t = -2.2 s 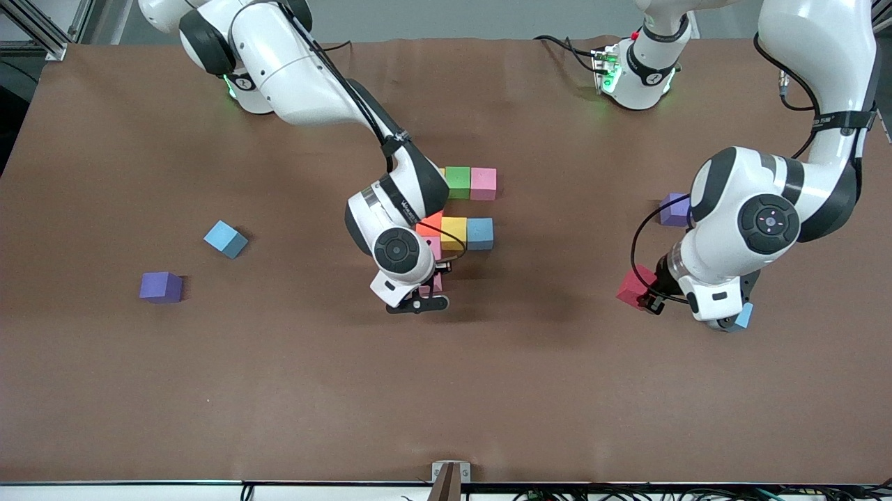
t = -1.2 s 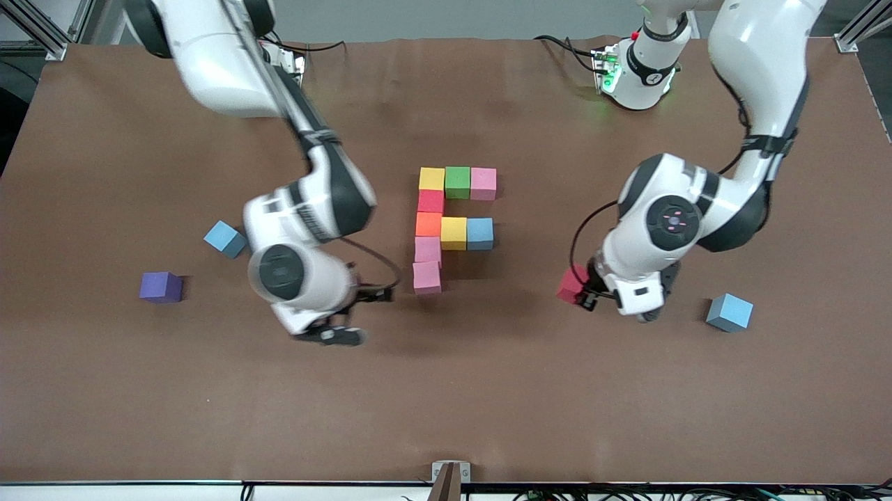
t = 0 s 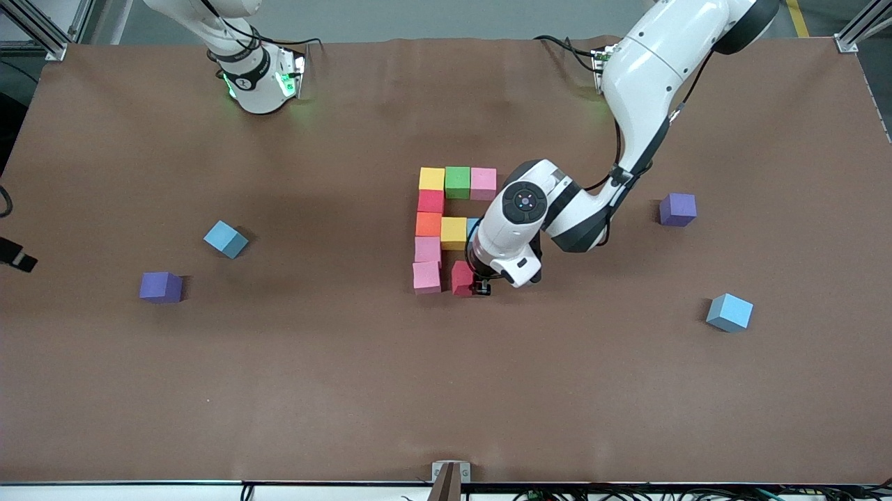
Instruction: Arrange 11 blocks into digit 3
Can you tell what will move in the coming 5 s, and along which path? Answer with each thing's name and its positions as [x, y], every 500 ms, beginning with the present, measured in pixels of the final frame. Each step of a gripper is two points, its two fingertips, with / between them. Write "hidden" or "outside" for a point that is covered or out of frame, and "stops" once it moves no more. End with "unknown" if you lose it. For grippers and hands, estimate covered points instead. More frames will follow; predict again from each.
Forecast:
robot's left gripper: [474, 288]/[474, 268] [472, 290]/[471, 270] [470, 291]/[469, 271] [467, 292]/[467, 272] [463, 291]/[464, 271] [460, 290]/[462, 271] [458, 289]/[460, 270] [457, 291]/[460, 264] [455, 295]/[460, 259] [485, 289]/[495, 250] [592, 300]/[613, 262]
robot's right gripper: outside/[35, 269] [4, 249]/[63, 254] [18, 233]/[74, 239] [7, 227]/[64, 233] [3, 227]/[61, 232] [3, 227]/[61, 232] [3, 227]/[61, 232] stops

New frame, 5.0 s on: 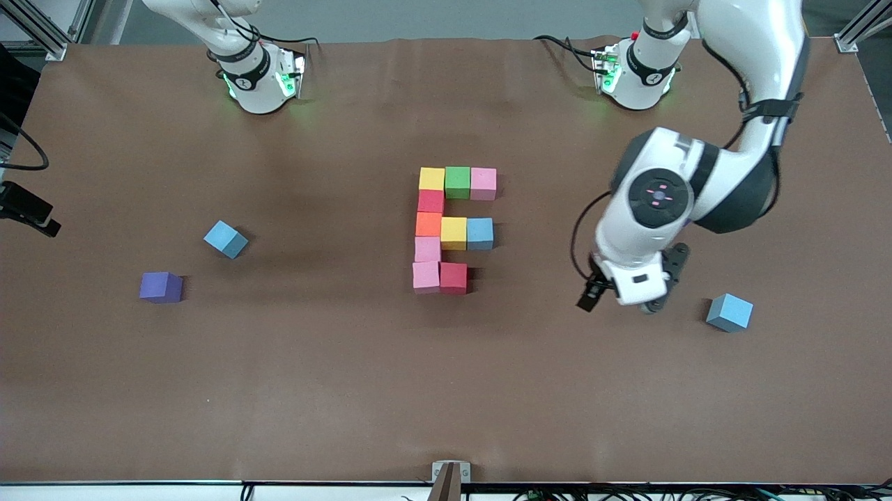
light blue block: [729, 312] [729, 312] [729, 312] [729, 312] [729, 312] [729, 312] [727, 313] [709, 319] [660, 326] [592, 320] [537, 309]
robot's left gripper: [587, 300]/[607, 263] [673, 289]/[706, 261] [716, 280]/[754, 263] [725, 291]/[764, 284] [730, 307]/[771, 314] [721, 307]/[759, 320] [713, 313]/[746, 325] [708, 323]/[729, 328] [662, 340]/[681, 334] [600, 337]/[611, 321] [545, 323]/[548, 303]
robot's right gripper: outside/[55, 232] outside/[56, 232] outside/[56, 232] [14, 221]/[73, 225] [19, 221]/[76, 224] [19, 221]/[77, 225] [28, 223]/[86, 225] [25, 223]/[83, 226] stops

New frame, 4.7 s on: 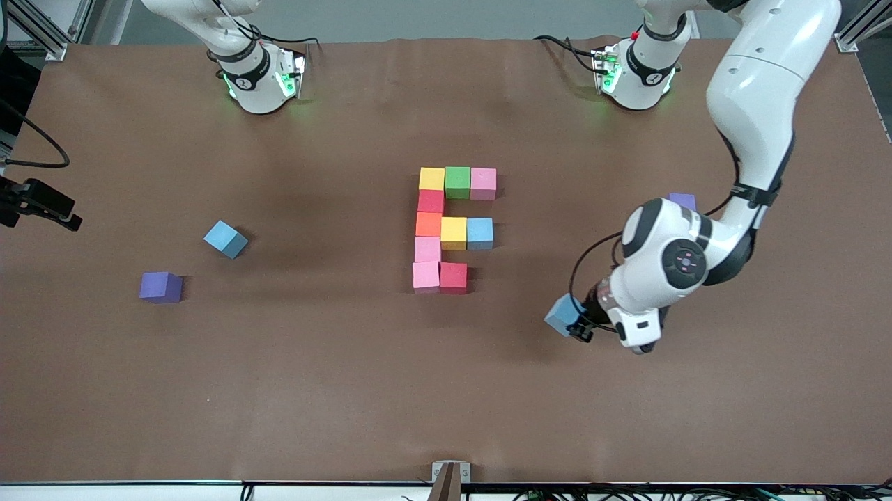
light blue block: [564, 315] [519, 306] [494, 294] [485, 288] [482, 285] stops
robot's left gripper: [571, 330]/[579, 312] [530, 318]/[530, 298] [502, 302]/[498, 282] [496, 297]/[492, 278] [490, 292]/[486, 273] [490, 291]/[486, 273] [489, 289]/[485, 271] [491, 294]/[486, 267] [500, 309]/[498, 271] [544, 308]/[559, 268] [595, 273]/[634, 243]

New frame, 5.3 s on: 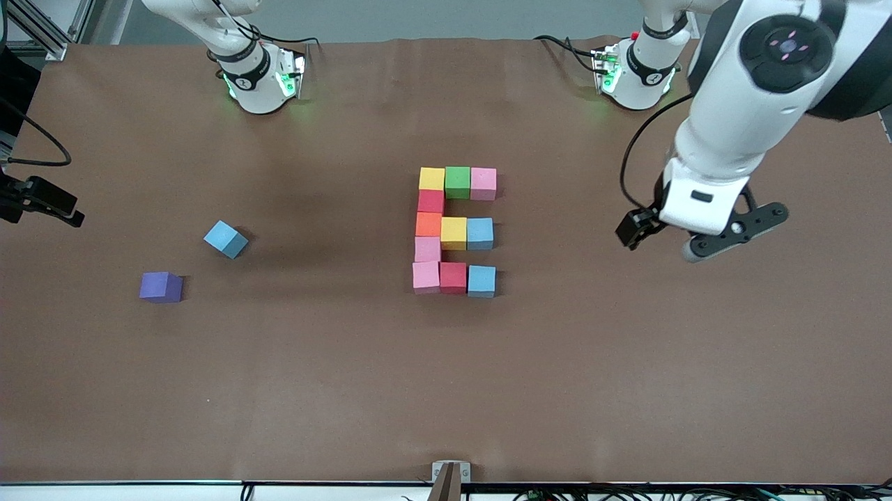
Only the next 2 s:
robot's left gripper: [632, 245]/[681, 223] [734, 189]/[800, 185] [795, 151]/[862, 149] [789, 151]/[854, 150] [764, 153]/[825, 155]

